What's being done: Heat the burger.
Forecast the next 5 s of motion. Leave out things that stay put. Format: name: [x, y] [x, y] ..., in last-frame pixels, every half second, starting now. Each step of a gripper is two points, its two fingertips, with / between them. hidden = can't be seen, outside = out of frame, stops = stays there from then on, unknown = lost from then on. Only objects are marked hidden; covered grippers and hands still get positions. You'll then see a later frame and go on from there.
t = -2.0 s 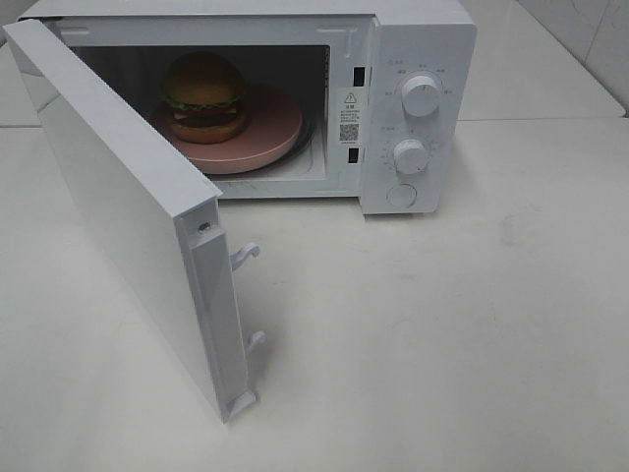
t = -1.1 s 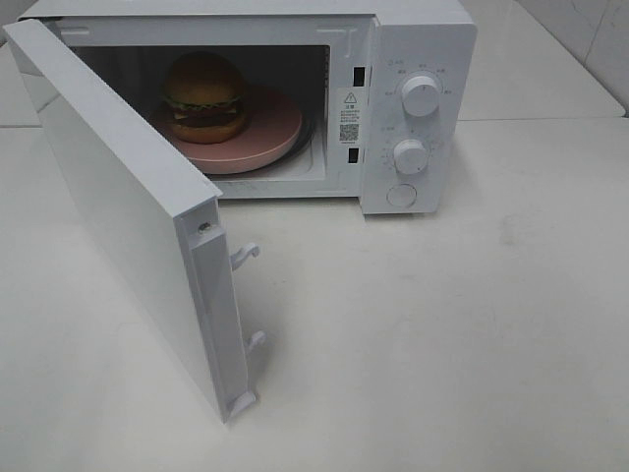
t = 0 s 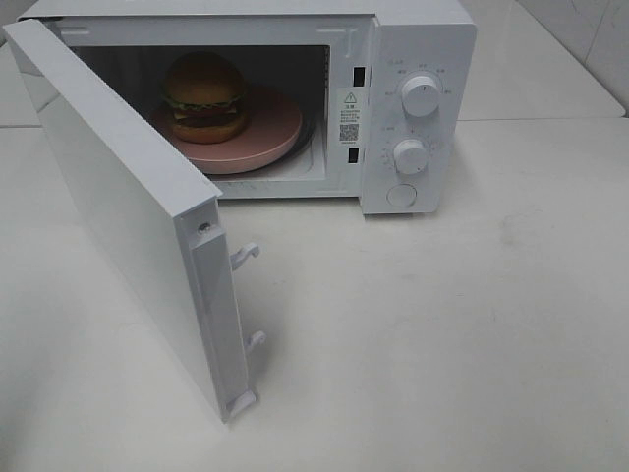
white microwave door: [140, 208] [140, 208] [140, 208] [140, 208] [140, 208] [154, 198] [182, 164] [202, 128] [202, 123] [202, 120] [201, 118]
left gripper: outside outside outside outside [9, 151]/[15, 165] [59, 151]/[65, 164] [144, 136]/[150, 148] [214, 102]/[221, 112] [257, 81]/[264, 89] [292, 74]/[299, 82] [319, 116]/[329, 123]

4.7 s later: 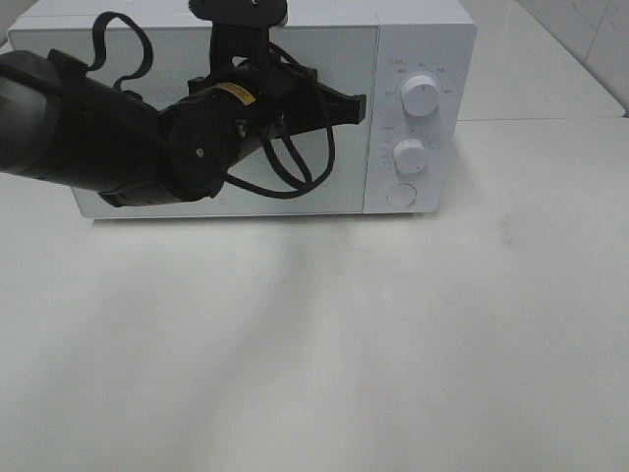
left gripper: [306, 72]/[313, 79] [327, 145]/[339, 152] [343, 218]/[359, 227] [282, 252]/[297, 264] [67, 154]/[80, 163] outside outside outside outside outside outside

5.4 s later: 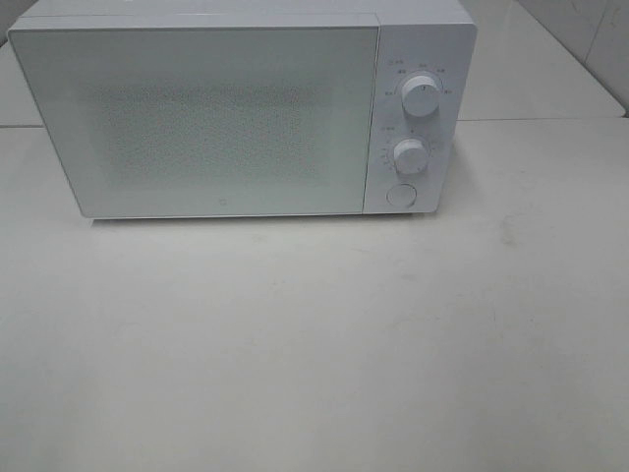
right gripper: outside outside outside [563, 119]/[570, 100] [549, 144]/[558, 127] [494, 168]/[503, 156] [451, 175]/[463, 166] [415, 173]/[431, 168] [395, 160]/[427, 159] [385, 150]/[432, 151] [380, 150]/[432, 151]

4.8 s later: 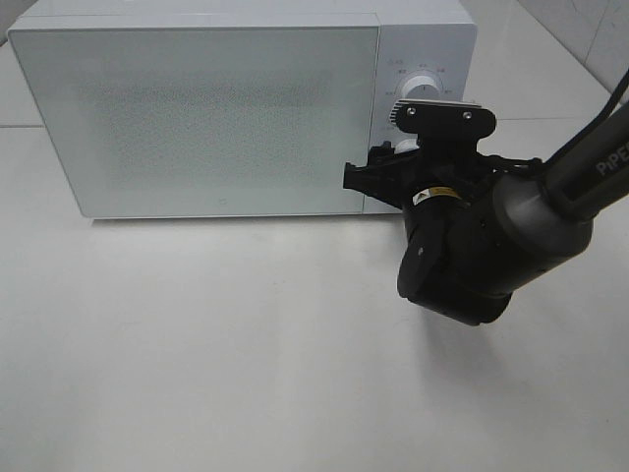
right gripper: [380, 150]/[432, 151] [380, 150]/[432, 151] [391, 150]/[428, 155] [391, 152]/[428, 154] [392, 151]/[427, 156] [396, 146]/[425, 162] [402, 141]/[420, 167] [406, 140]/[414, 170] [408, 140]/[411, 171] [409, 140]/[408, 171] [410, 140]/[405, 171]

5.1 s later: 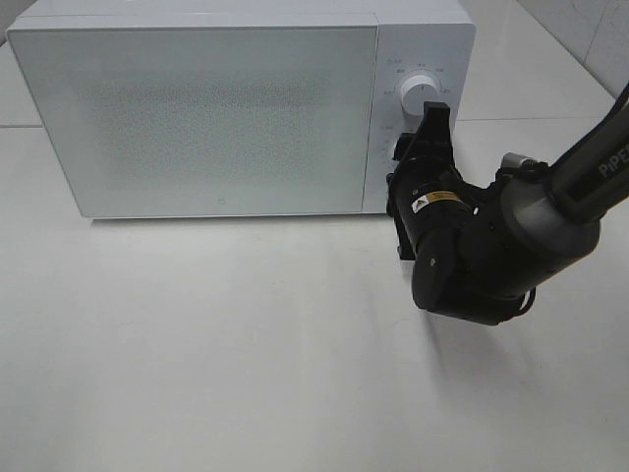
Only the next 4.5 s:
right gripper: [410, 140]/[405, 171] [410, 140]/[405, 171] [399, 129]/[394, 176] [389, 123]/[386, 179] [402, 150]/[408, 170] [415, 177]/[430, 161] [473, 209]/[490, 186] [542, 241]/[560, 220] outside outside

